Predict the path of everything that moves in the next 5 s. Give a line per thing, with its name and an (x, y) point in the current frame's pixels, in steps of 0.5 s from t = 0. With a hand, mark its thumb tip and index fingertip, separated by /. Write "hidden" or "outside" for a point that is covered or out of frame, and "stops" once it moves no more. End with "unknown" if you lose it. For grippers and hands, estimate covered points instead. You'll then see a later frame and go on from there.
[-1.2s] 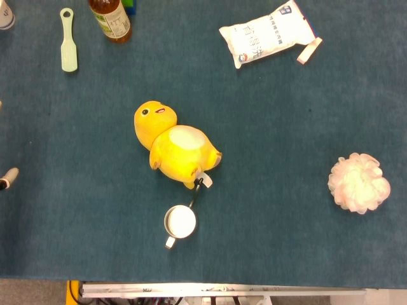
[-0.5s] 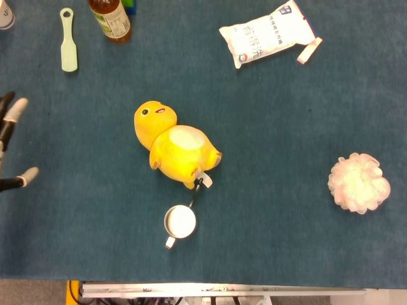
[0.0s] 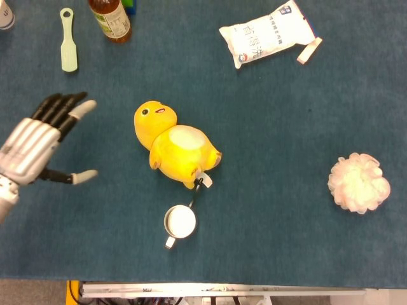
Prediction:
five-fingered robot hand: (96, 172)/(95, 103) (140, 168)/(148, 109) (160, 169)/(172, 116) (174, 177)/(188, 124) (195, 185)/(210, 132) (199, 189)/(214, 136) (190, 191)/(205, 138) (204, 188)/(218, 136) (205, 191)/(219, 140) (193, 191)/(207, 138) (200, 187)/(214, 135)

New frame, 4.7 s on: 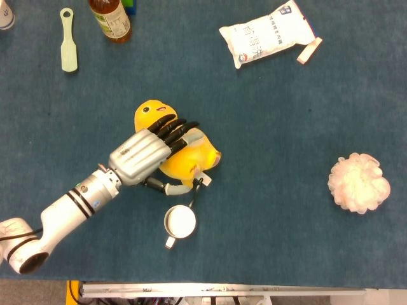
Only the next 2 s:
five-fingered robot hand: (190, 188)/(203, 135) (207, 186)/(221, 135) (194, 197)/(208, 144) (164, 178)/(172, 119) (92, 142)/(83, 72)

